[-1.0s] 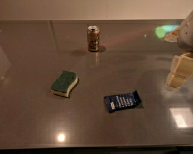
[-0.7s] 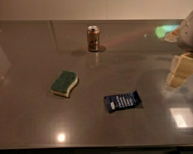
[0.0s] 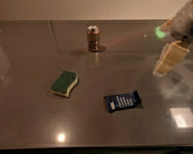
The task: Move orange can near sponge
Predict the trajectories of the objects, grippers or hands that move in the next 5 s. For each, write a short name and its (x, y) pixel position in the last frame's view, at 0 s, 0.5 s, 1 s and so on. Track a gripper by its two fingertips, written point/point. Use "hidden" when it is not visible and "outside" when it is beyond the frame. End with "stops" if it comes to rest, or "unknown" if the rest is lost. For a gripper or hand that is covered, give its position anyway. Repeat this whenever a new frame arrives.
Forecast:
robot gripper: (157, 74)/(160, 29) (142, 60)/(151, 20) (127, 48)/(141, 14) (114, 39)/(131, 10) (102, 35)/(123, 13) (96, 35)/(117, 15) (90, 36)/(113, 19) (86, 38)/(109, 22) (85, 39)/(107, 24) (85, 38)/(106, 25) (86, 38)/(104, 26)

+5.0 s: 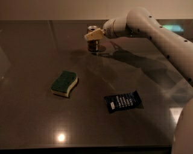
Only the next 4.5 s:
orange soda can: (93, 39) (95, 37) (96, 36) (97, 37) (97, 38) (94, 41) (90, 47) (88, 53) (87, 59) (86, 60)
robot gripper: (86, 38)/(104, 26) (89, 35)/(99, 28) (91, 34)/(98, 28) (92, 35)/(98, 29) (91, 36)/(98, 29) (88, 40)/(95, 31) (85, 46)/(92, 37) (82, 52)/(89, 43) (81, 57)/(88, 48) (80, 59)/(87, 50)

